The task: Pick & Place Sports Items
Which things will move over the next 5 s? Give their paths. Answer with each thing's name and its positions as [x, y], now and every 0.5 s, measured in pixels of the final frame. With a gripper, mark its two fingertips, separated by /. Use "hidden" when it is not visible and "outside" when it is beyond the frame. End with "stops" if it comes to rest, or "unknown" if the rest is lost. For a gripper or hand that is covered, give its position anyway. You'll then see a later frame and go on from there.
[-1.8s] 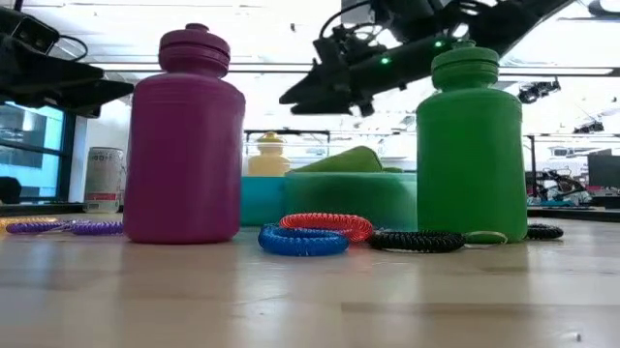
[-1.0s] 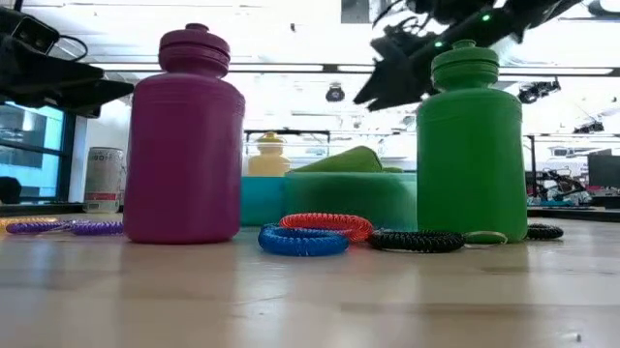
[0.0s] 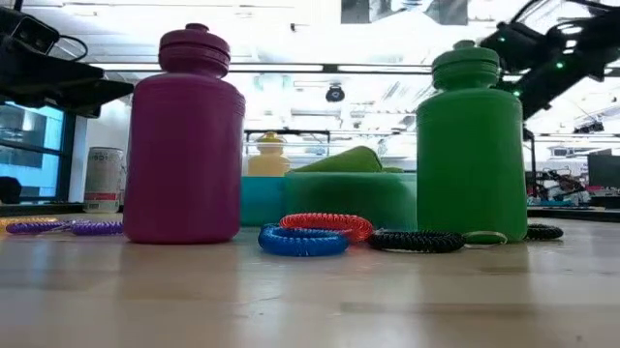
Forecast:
red coil wristband: hidden hidden hidden hidden hidden hidden hidden hidden [383, 71] [321, 68] [279, 90]
right gripper: [455, 141]/[473, 144] [475, 176]/[492, 177] [484, 205]/[500, 205] [490, 218]/[501, 217] [492, 219]/[498, 218] [488, 210]/[493, 209] [468, 162]/[472, 163] [428, 104]/[431, 106] [370, 58]/[373, 62] [310, 54]/[312, 58] [267, 75]/[269, 79]

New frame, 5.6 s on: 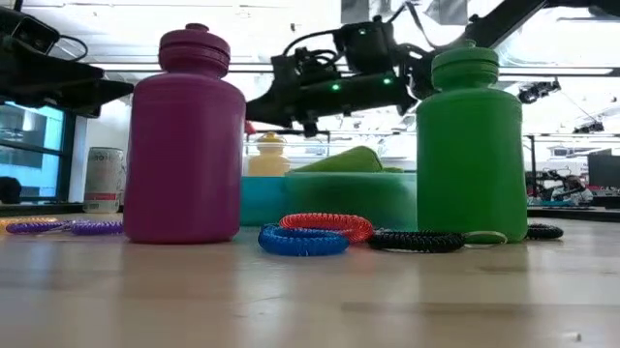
green water bottle: [471, 151] [471, 151] [471, 151] [471, 151] [471, 151] [471, 151] [471, 151] [464, 153] [491, 178] [520, 185] [522, 185]
right gripper: [235, 110]/[238, 114] [232, 104]/[238, 111] [229, 98]/[237, 109] [266, 71]/[277, 82] [349, 45]/[357, 59] [463, 72]/[473, 81] [541, 106]/[557, 103] [599, 137]/[605, 129] [618, 174]/[618, 167] [618, 185]/[618, 178] [618, 184]/[618, 180]

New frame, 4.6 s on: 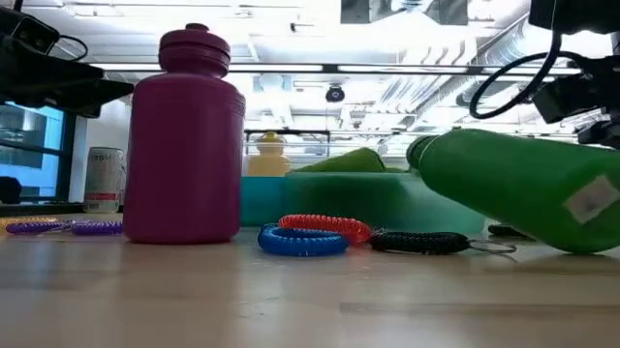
right gripper: [618, 186]/[618, 179] [618, 184]/[618, 181] [563, 163]/[587, 166] [485, 124]/[510, 133] [425, 104]/[459, 123] [402, 103]/[456, 128] [390, 125]/[459, 146] [398, 146]/[456, 159] [408, 153]/[449, 161] stops

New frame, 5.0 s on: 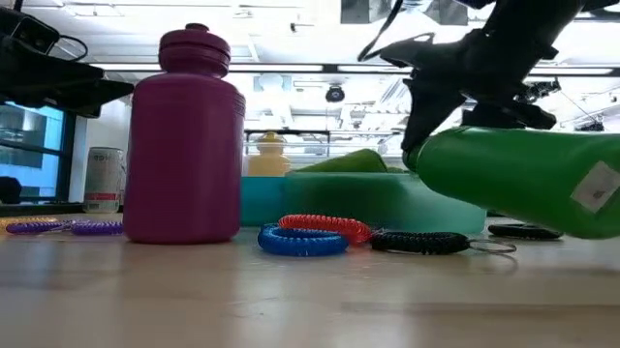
green water bottle: [530, 179] [538, 182] [535, 167] [517, 124] [419, 52] [361, 55] [347, 91] [341, 130] [334, 161] [327, 165] [320, 169]
right gripper: [406, 153]/[447, 161] [409, 156]/[448, 163] [410, 142]/[448, 149] [407, 103]/[444, 110] [382, 19]/[411, 20] [351, 14]/[377, 15] [338, 53]/[362, 55] [329, 97]/[352, 99] [323, 130]/[345, 132] [324, 110]/[357, 112] [324, 91]/[368, 93]

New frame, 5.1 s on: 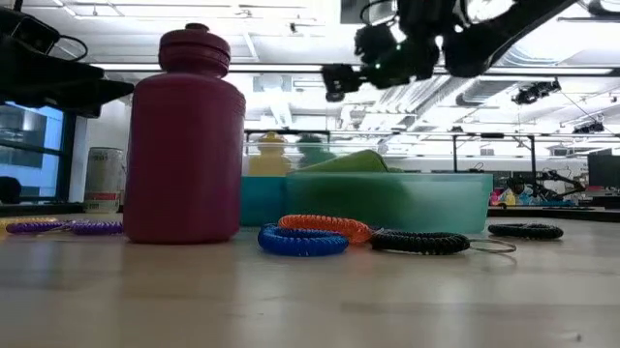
green water bottle: [319, 170] [310, 177] [308, 179] [308, 180] [308, 180] [308, 180] [308, 180] [308, 180] [308, 180] [308, 180] hidden
black coil wristband with key ring: [429, 243] [429, 243] [429, 243] [429, 243] [429, 243] [429, 243] [429, 243] [431, 243] [437, 243] [442, 243] [385, 143]
right gripper: [325, 87]/[370, 89] [348, 48]/[394, 50] outside outside outside [406, 45]/[445, 52] [419, 141]/[430, 139] [432, 220]/[424, 212] [441, 253]/[430, 243] [442, 253]/[435, 246] [394, 131]/[390, 128]

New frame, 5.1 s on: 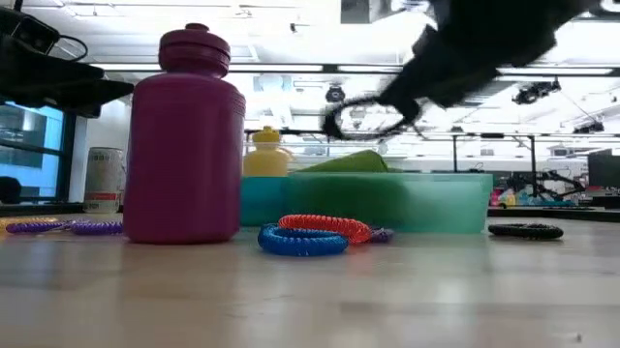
black coil wristband with key ring: [370, 118] [289, 48] [271, 65] [263, 72] [258, 97] [250, 134] [249, 164] hidden hidden hidden hidden
right gripper: [382, 101]/[379, 99] [292, 27]/[291, 30] [270, 47]/[271, 50] [261, 56]/[262, 59] [255, 83]/[257, 86] [245, 122]/[247, 125] [243, 151]/[245, 154] [243, 150]/[250, 155] [243, 148]/[256, 155] [241, 142]/[256, 152] [239, 135]/[254, 148]

